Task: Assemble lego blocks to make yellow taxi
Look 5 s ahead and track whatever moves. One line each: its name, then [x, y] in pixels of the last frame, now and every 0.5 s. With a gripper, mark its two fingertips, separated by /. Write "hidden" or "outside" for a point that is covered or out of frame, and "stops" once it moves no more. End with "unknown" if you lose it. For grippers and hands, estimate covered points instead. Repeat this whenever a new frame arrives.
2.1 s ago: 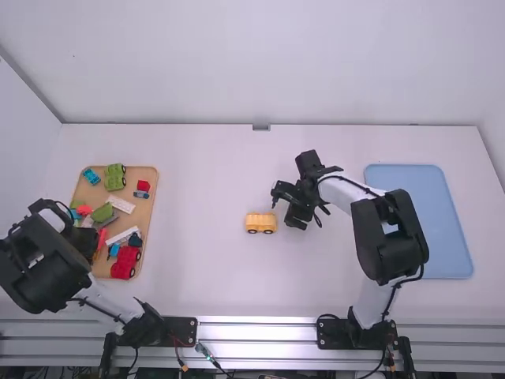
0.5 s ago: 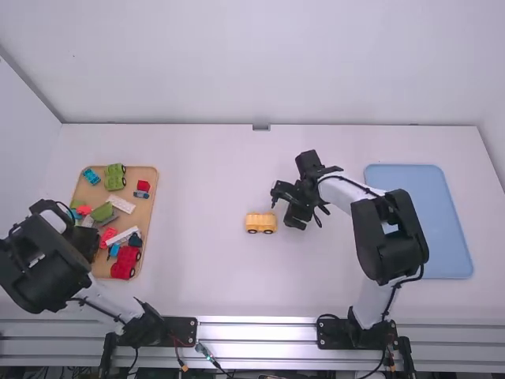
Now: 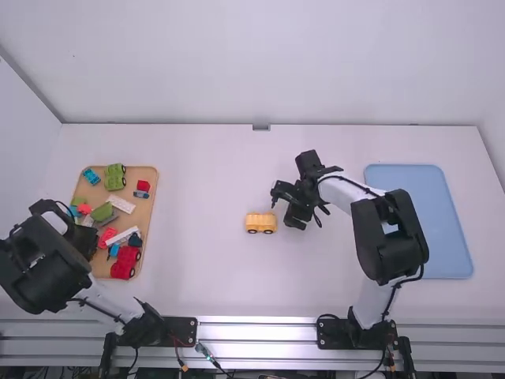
yellow lego brick: hidden hidden [163, 178] [214, 180] [234, 181] [238, 180] [242, 179] [250, 179] [265, 190] [285, 207] [305, 224]
robot's left gripper: [90, 258]/[94, 249] [97, 243]/[101, 234] [137, 190]/[144, 185] [223, 183]/[227, 188] [238, 187]/[239, 193] [241, 185]/[243, 191] [241, 185]/[243, 191] [237, 178]/[245, 197] [217, 182]/[237, 186] [211, 180]/[232, 182] [211, 181]/[232, 183]
robot's right gripper: [287, 224]/[295, 198] [280, 220]/[287, 194] [252, 195]/[264, 171] [242, 190]/[242, 165] [242, 188]/[239, 171] [234, 187]/[233, 177] [237, 183]/[236, 177] [236, 182]/[236, 176] [274, 196]/[280, 192] [287, 222]/[289, 214] [297, 227]/[298, 219]

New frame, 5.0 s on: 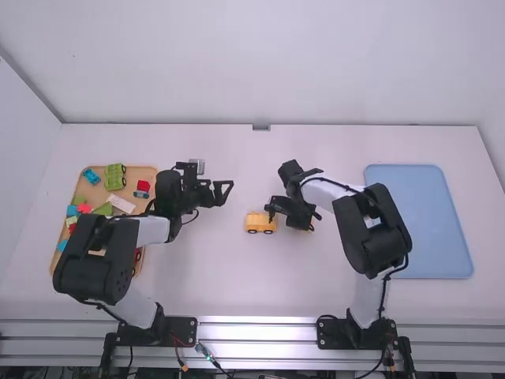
yellow lego brick: [305, 224] [303, 224] [301, 224] [300, 224] [301, 223] [301, 222] [297, 221] [289, 220] [281, 218] [273, 219] [268, 218]
robot's left gripper: [211, 181]/[232, 183] [210, 181]/[232, 184] [226, 183]/[241, 204] [241, 199]/[244, 229] [250, 201]/[250, 232] [250, 203]/[251, 232] [250, 203]/[251, 233] [259, 210]/[259, 240] [257, 210]/[258, 239] [263, 208]/[262, 235] [262, 216]/[262, 233]
robot's right gripper: [297, 227]/[298, 219] [290, 227]/[296, 200] [295, 211]/[305, 183] [294, 232]/[302, 204] [297, 232]/[306, 206] [299, 230]/[304, 214] [299, 226]/[301, 218] [295, 227]/[297, 219] [283, 223]/[284, 214] [272, 224]/[272, 215] [266, 221]/[266, 212]

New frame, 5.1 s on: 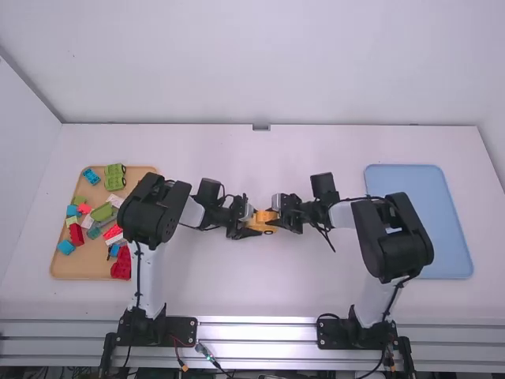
robot's right gripper: [266, 221]/[266, 212] [265, 223]/[265, 215] [258, 225]/[258, 216] [263, 222]/[263, 214] [260, 224]/[260, 215] [257, 222]/[257, 213] [257, 222]/[258, 214] [257, 221]/[258, 213] [261, 220]/[261, 211] [262, 223]/[263, 209] [262, 215]/[264, 199]

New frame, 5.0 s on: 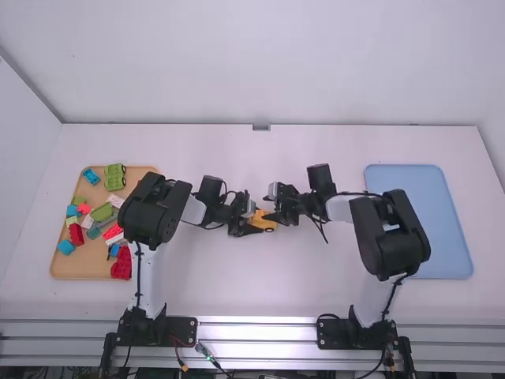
yellow lego brick: [264, 216] [263, 216] [262, 216] [261, 216] [262, 214] [331, 188] [380, 203] [411, 213] [413, 216] [413, 216] hidden
yellow lego car base with wheels: [262, 221] [261, 221] [261, 222] [260, 222] [262, 220] [331, 193] [378, 207] [407, 216] [408, 219] [408, 219] hidden
robot's left gripper: [263, 214]/[263, 230] [262, 208]/[263, 235] [249, 196]/[254, 225] [229, 183]/[238, 216] [222, 182]/[233, 216] [216, 179]/[228, 212] [215, 173]/[228, 205] [216, 170]/[230, 201] [212, 161]/[235, 185] [196, 148]/[224, 175] [164, 168]/[189, 178]
robot's right gripper: [262, 215]/[264, 199] [276, 223]/[281, 195] [265, 233]/[269, 205] [252, 230]/[254, 211] [255, 227]/[257, 211] [324, 199]/[334, 185] [399, 196]/[417, 192] [390, 206]/[418, 207] [375, 176]/[408, 177] [332, 157]/[365, 145] [353, 154]/[382, 152]

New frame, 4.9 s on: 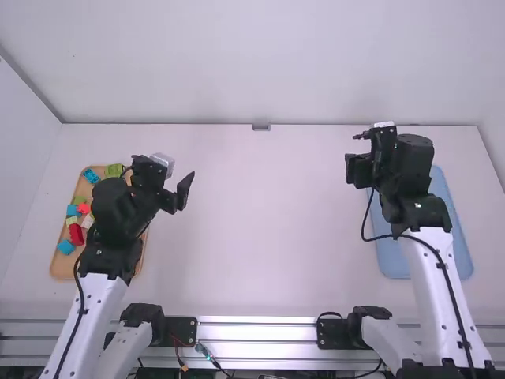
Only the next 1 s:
robot's left gripper: [166, 161]/[193, 174] [155, 197]/[170, 199] [162, 218]/[167, 218]
robot's right gripper: [348, 155]/[378, 150] [367, 159]/[387, 159] [371, 187]/[377, 187]

